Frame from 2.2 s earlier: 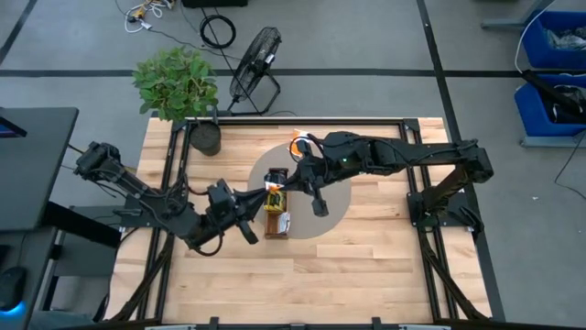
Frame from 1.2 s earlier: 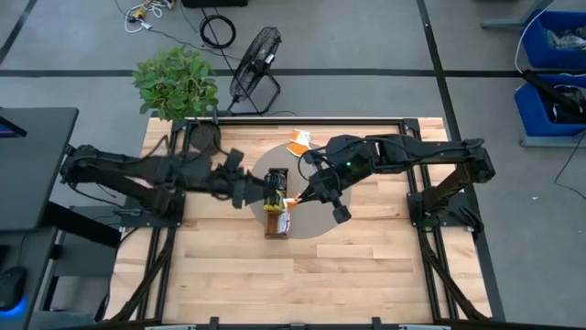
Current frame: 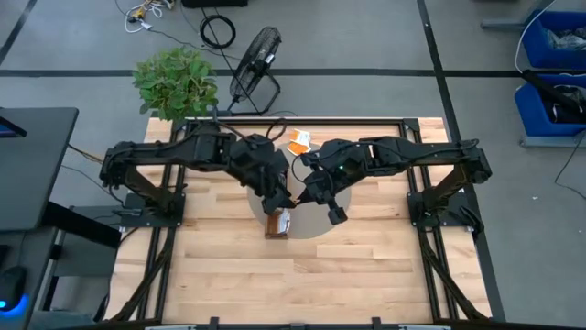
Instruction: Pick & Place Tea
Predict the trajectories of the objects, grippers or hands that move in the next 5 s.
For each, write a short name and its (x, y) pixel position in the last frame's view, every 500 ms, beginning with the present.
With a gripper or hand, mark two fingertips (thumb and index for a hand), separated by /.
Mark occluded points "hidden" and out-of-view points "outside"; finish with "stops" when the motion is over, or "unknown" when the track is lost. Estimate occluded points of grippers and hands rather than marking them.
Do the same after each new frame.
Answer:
orange and white tea packet: (292, 204) (292, 203) (291, 202) (289, 205) (285, 210) (281, 215) (280, 219) stops
robot's left gripper: (291, 197)/(296, 208) (293, 201)/(294, 204) (293, 207)/(294, 207) (287, 204)/(287, 204) (287, 216)/(287, 216) (278, 220)/(278, 220) (282, 220)/(282, 220) (285, 225)/(285, 225) (285, 225)/(285, 225) (282, 226)/(282, 226) (279, 226)/(279, 226)
robot's right gripper: (297, 204)/(297, 204) (298, 202)/(298, 202) (299, 204)/(298, 202) (318, 203)/(314, 189) (321, 197)/(317, 184) (318, 198)/(315, 185) stops

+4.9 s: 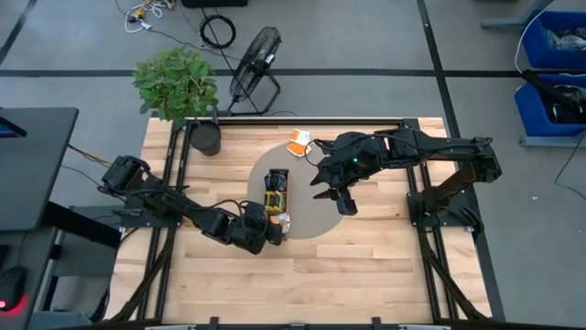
robot's left gripper: (279, 226)/(279, 226) (279, 225)/(280, 226) (279, 226)/(280, 227) (276, 225)/(284, 229) (284, 223)/(291, 227) (271, 204)/(279, 210) (262, 198)/(267, 205) (264, 182)/(270, 187) (264, 174)/(270, 177) stops
robot's right gripper: (314, 198)/(311, 186) (314, 198)/(311, 186) (314, 198)/(311, 186) (314, 198)/(311, 186) (314, 193)/(312, 180) (309, 182)/(309, 170) (307, 160)/(311, 151) (301, 143)/(312, 137) (300, 136)/(311, 132) (304, 137)/(314, 134) (306, 140)/(313, 138)

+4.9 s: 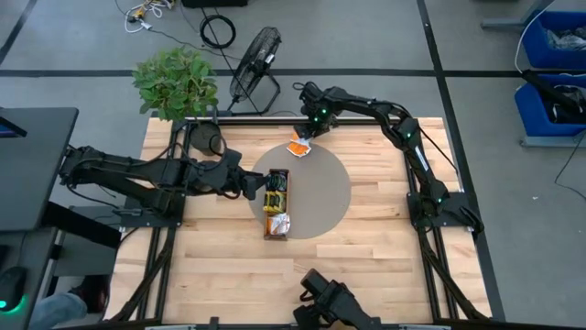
orange and white tea packet: (301, 138) (301, 138) (302, 130) (303, 131) (302, 168) (303, 183) (306, 185) (304, 184) (303, 182) (292, 168) (271, 149)
robot's left gripper: (264, 175)/(270, 179) (264, 175)/(270, 179) (264, 175)/(270, 179) (268, 174)/(273, 177) (277, 160)/(279, 162) (289, 169)/(291, 173) (304, 171)/(309, 176) (304, 169)/(308, 174) (306, 172)/(306, 172) (299, 166)/(299, 166) (266, 147)/(266, 147)
robot's right gripper: (305, 140)/(314, 137) (308, 138)/(308, 138) (308, 128)/(308, 128) (313, 122)/(313, 122) (313, 155)/(313, 155) (309, 174)/(309, 174) (315, 172)/(315, 172) (311, 172)/(311, 172) (312, 172)/(312, 171) (319, 172)/(321, 157) (295, 156)/(300, 142)

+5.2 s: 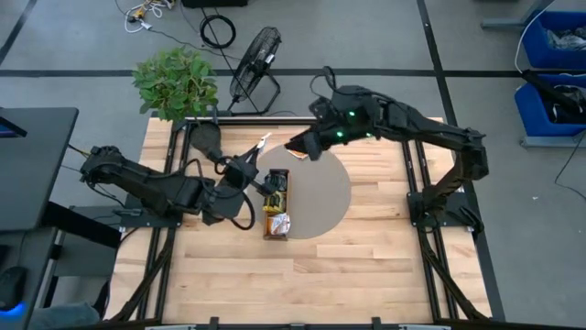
orange and white tea packet: (263, 142) (265, 145) (265, 145) (266, 144) (266, 144) (267, 143) (269, 142) (271, 142) (272, 145) (273, 168) (273, 200)
robot's left gripper: (259, 145)/(259, 145) (260, 147)/(260, 147) (260, 147)/(260, 147) (260, 147)/(260, 147) (259, 147)/(260, 147) (261, 151)/(264, 153) (253, 148)/(264, 155) (275, 163)/(283, 169) (268, 158)/(277, 163) (260, 172)/(269, 180) (236, 182)/(245, 192)
robot's right gripper: (286, 148)/(291, 142) (265, 143)/(271, 145) (259, 141)/(266, 144) (260, 137)/(265, 139) (262, 137)/(263, 137) (263, 134)/(263, 134) (266, 134)/(266, 134) (269, 135)/(269, 135) (269, 136)/(269, 136) (277, 157)/(277, 157) (274, 188)/(274, 188)

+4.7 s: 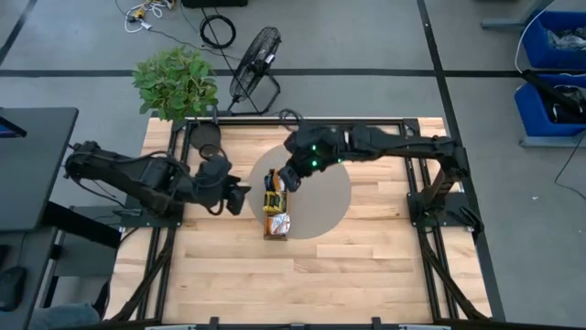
orange and white tea packet: (274, 182) (272, 213) (273, 220) stops
robot's left gripper: (245, 179)/(254, 188) (232, 182)/(241, 192) stops
robot's right gripper: (278, 172)/(278, 172) (271, 201)/(271, 201) (276, 208)/(276, 208) (273, 214)/(273, 214) stops

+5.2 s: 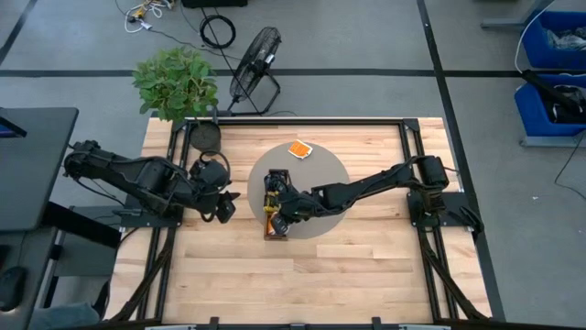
operator's hand: outside outside outside outside outside outside (331, 328)/(327, 322) (334, 325)/(330, 313) (333, 321)/(329, 308) (335, 322)/(331, 310) (337, 324)/(333, 315)
robot's left gripper: (233, 183)/(241, 194) (233, 182)/(241, 194) (233, 182)/(241, 194) (233, 183)/(240, 195) (235, 180)/(243, 192) (239, 177)/(247, 188) (239, 170)/(248, 180) (241, 162)/(251, 171) stops
robot's right gripper: (276, 215)/(276, 215) (275, 217)/(276, 216) (276, 222)/(284, 214) (297, 185)/(308, 180) (300, 151)/(314, 153) (297, 154)/(309, 157) (301, 154)/(299, 139) (312, 154)/(309, 144) (309, 155)/(305, 145) (310, 158)/(306, 149) (309, 152)/(308, 152)

